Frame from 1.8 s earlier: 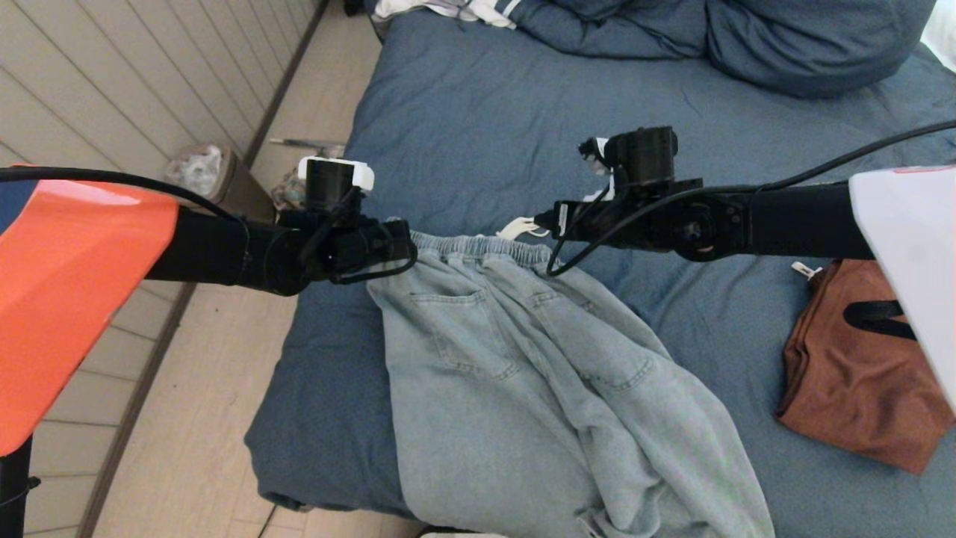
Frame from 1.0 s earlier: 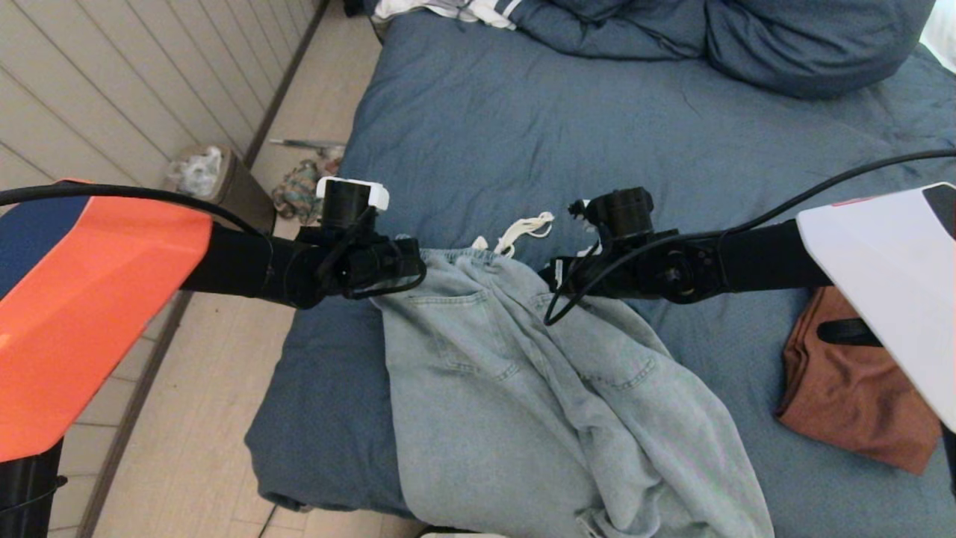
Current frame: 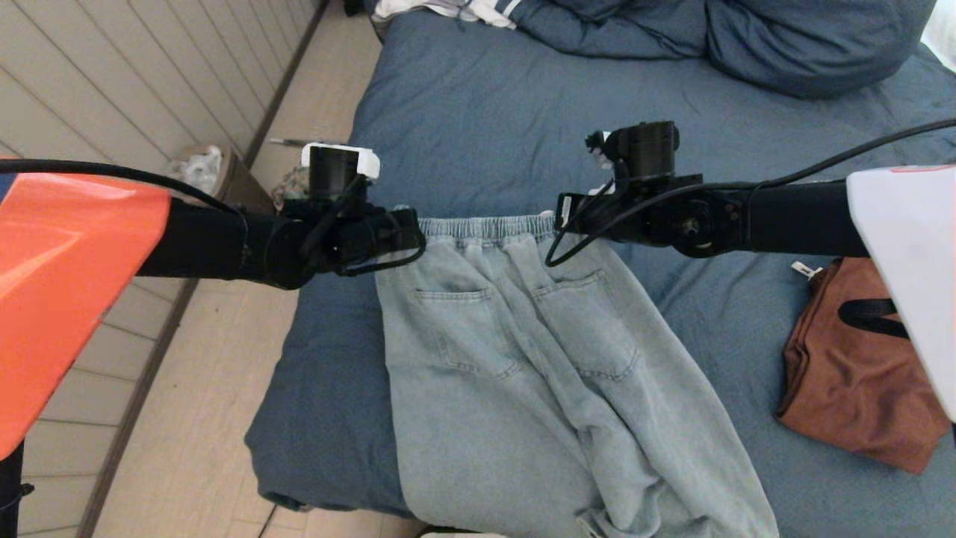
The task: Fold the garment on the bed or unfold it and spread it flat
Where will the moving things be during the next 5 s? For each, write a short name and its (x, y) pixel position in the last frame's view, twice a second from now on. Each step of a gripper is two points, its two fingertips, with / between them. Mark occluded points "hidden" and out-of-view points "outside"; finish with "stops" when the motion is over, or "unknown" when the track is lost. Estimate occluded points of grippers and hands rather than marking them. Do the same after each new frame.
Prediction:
light blue denim shorts: (547, 398) (532, 380) (521, 368) (517, 369) (513, 372) stops
robot's left gripper: (402, 227)/(406, 226) (371, 194)/(375, 193) (357, 191)/(361, 191) (351, 190)/(355, 189) (335, 190)/(362, 185) (326, 195)/(373, 185) (338, 240)/(340, 240) (349, 335)/(350, 335) (353, 357)/(354, 357) stops
robot's right gripper: (564, 210)/(570, 210) (565, 184)/(571, 184) (559, 175)/(565, 174) (558, 172)/(564, 171) (546, 174)/(575, 169) (543, 169)/(592, 163) (577, 216)/(580, 216) (584, 357)/(586, 356) (571, 436)/(573, 435) (585, 481)/(587, 480) (610, 504)/(612, 503)

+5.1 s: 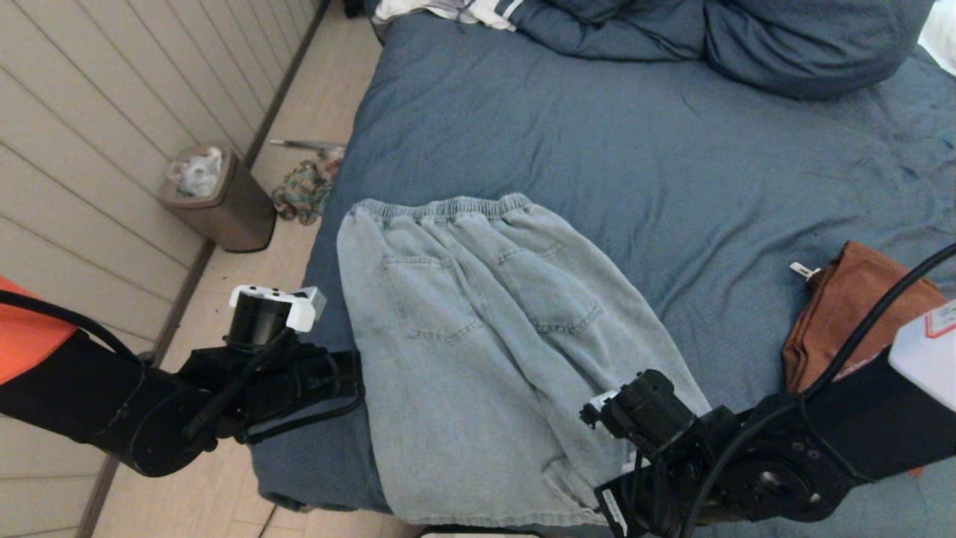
robot's left gripper: (355, 365)/(356, 365) (360, 369)/(361, 369) (361, 370)/(362, 370) (357, 364)/(358, 364) (354, 360)/(356, 360) (354, 360)/(355, 360) (344, 351)/(345, 350) (377, 377)/(378, 377) (380, 389)/(381, 389) stops
robot's right gripper: (616, 507)/(618, 506) (650, 497)/(652, 497) (689, 470)/(691, 470) (720, 460)/(722, 460) (740, 452)/(743, 452) (734, 442)/(736, 441) (692, 353)/(694, 354) (784, 340)/(786, 340) (880, 328)/(908, 334) (851, 326)/(916, 340) (823, 335)/(894, 350)

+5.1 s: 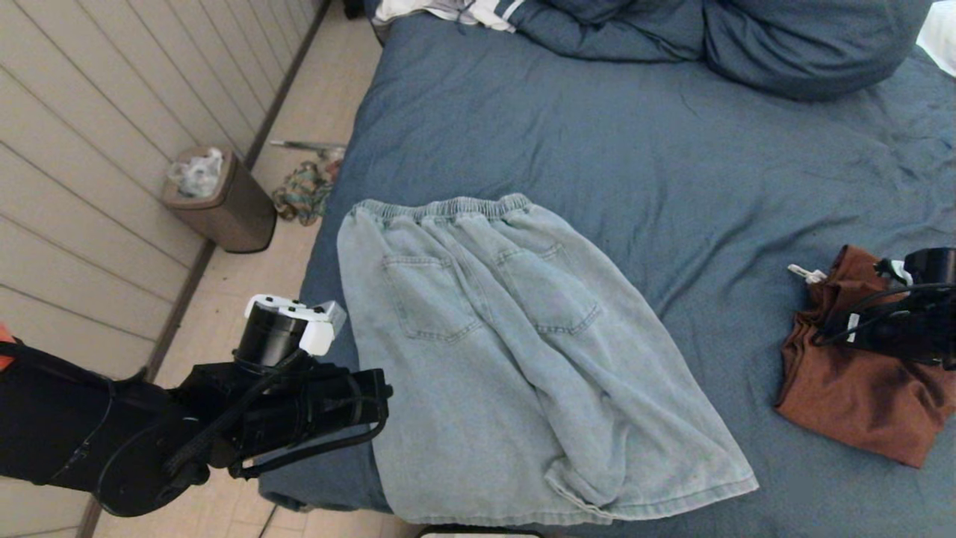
rust brown shorts: (871, 360) (869, 362) (795, 297) (711, 235) (580, 277) (522, 358) (501, 389) (496, 398) stops
robot's right gripper: (820, 336)/(891, 351) (820, 357)/(853, 364) (815, 327)/(822, 328) (738, 211)/(745, 213) (595, 236)/(601, 238) (531, 314)/(542, 314) (547, 339)/(589, 333) (519, 326)/(576, 317) (460, 299)/(531, 275) (422, 304)/(493, 269) (429, 329)/(498, 291)

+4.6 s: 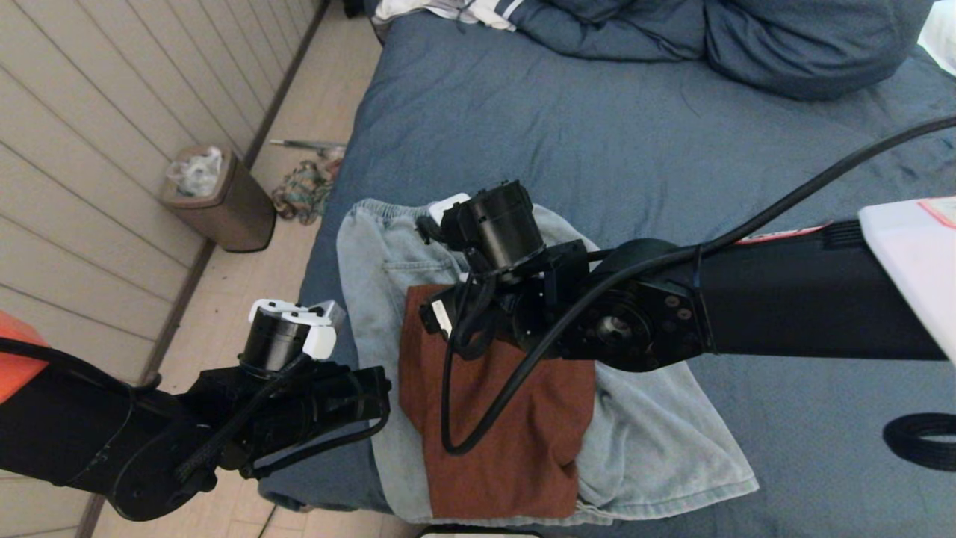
rust brown shorts: (496, 398) (496, 398) (496, 398) (496, 398) (496, 398) (496, 398) (496, 398) (496, 397) (499, 395) (508, 371) (529, 306)
robot's right gripper: (418, 311)/(490, 275) (437, 325)/(498, 291) (477, 289)/(487, 284) (554, 270)/(557, 269) (494, 292)/(503, 288) (417, 329)/(464, 299) (405, 334)/(463, 295) (428, 339)/(488, 302) (454, 324)/(479, 309) (477, 273)/(483, 270) (545, 200)/(551, 199)

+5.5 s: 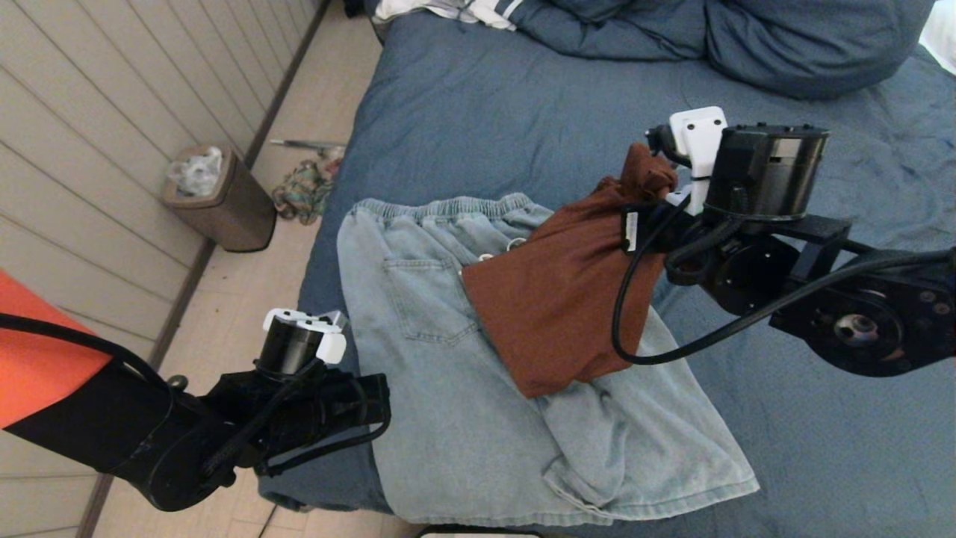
rust brown shorts: (568, 291) (590, 298) (597, 306) (600, 305) (600, 305) (600, 305) (605, 305) (606, 299) (630, 281) (660, 286) (680, 327)
robot's right gripper: (644, 199)/(651, 198) (683, 233)/(689, 232) (671, 252)/(711, 251) (646, 217)/(718, 212) (526, 267)/(606, 246) (476, 318)/(550, 287) (529, 299)/(583, 279) (589, 260)/(594, 259) (688, 208)/(694, 207) (800, 236)/(807, 235) (825, 369)/(832, 368)

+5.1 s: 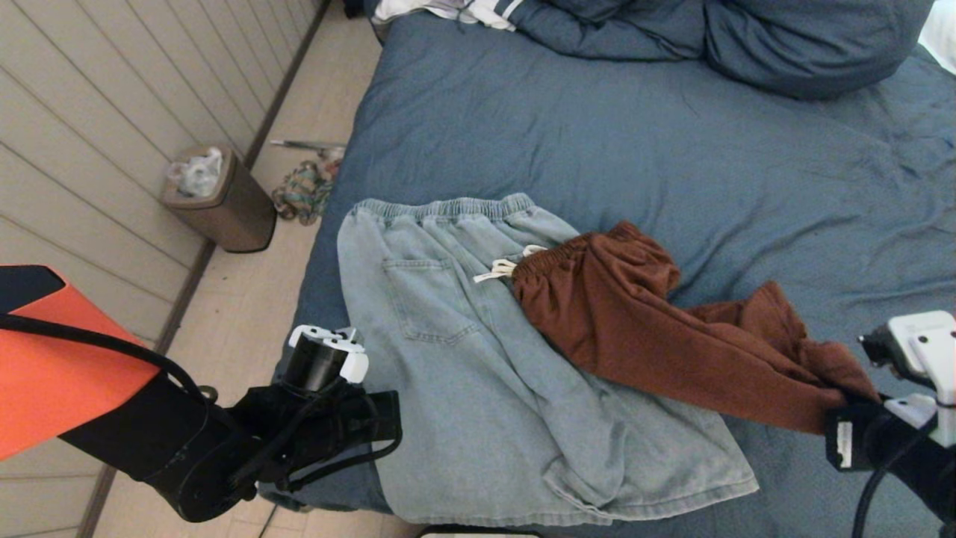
rust brown shorts: (683, 333) (680, 370) (683, 375) (683, 375) (683, 375) (683, 375) (683, 375) (683, 375) (681, 371) (680, 367) (678, 363)
robot's left gripper: (390, 407)/(391, 406) (396, 416)/(397, 416) (396, 417)/(397, 417) (398, 407)/(399, 406) (437, 355)/(438, 355) (531, 268)/(532, 267) (581, 280)/(607, 281) (603, 312)/(669, 323) (606, 327)/(682, 348) (622, 308)/(631, 310) (588, 262)/(589, 262)
robot's right gripper: (831, 388)/(838, 388) (824, 486)/(874, 477) (809, 454)/(873, 441) (740, 330)/(743, 330) (753, 332)/(755, 333) (777, 309)/(779, 310) (760, 326)/(762, 327) (758, 335)/(759, 337) stops

